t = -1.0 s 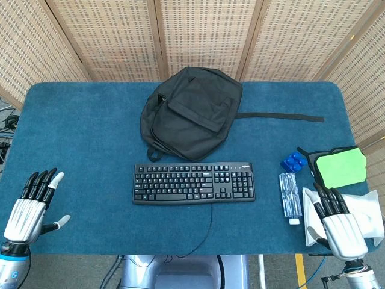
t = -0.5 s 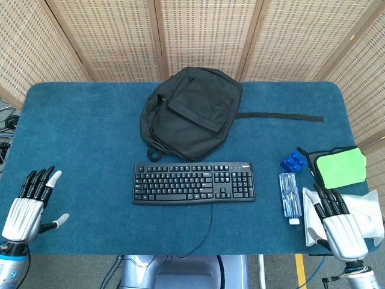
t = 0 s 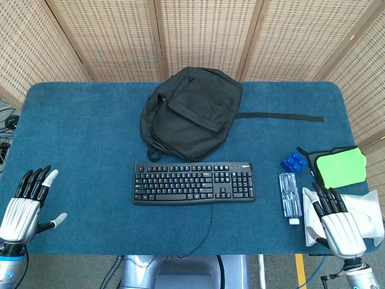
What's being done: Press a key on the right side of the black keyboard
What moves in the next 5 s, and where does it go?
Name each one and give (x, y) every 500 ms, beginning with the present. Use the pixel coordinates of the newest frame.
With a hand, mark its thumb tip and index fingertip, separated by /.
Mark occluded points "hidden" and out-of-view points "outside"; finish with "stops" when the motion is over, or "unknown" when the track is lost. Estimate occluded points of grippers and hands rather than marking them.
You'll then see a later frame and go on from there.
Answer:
right robot hand: (307, 228)/(304, 190) (294, 218)/(288, 180) (277, 200)/(265, 172) (262, 201)/(250, 175) (255, 202)/(242, 178) (255, 200)/(242, 176) (254, 201)/(243, 178) (253, 202)/(241, 179) (253, 202)/(241, 179) (253, 202)/(241, 179) (255, 199)/(242, 174)

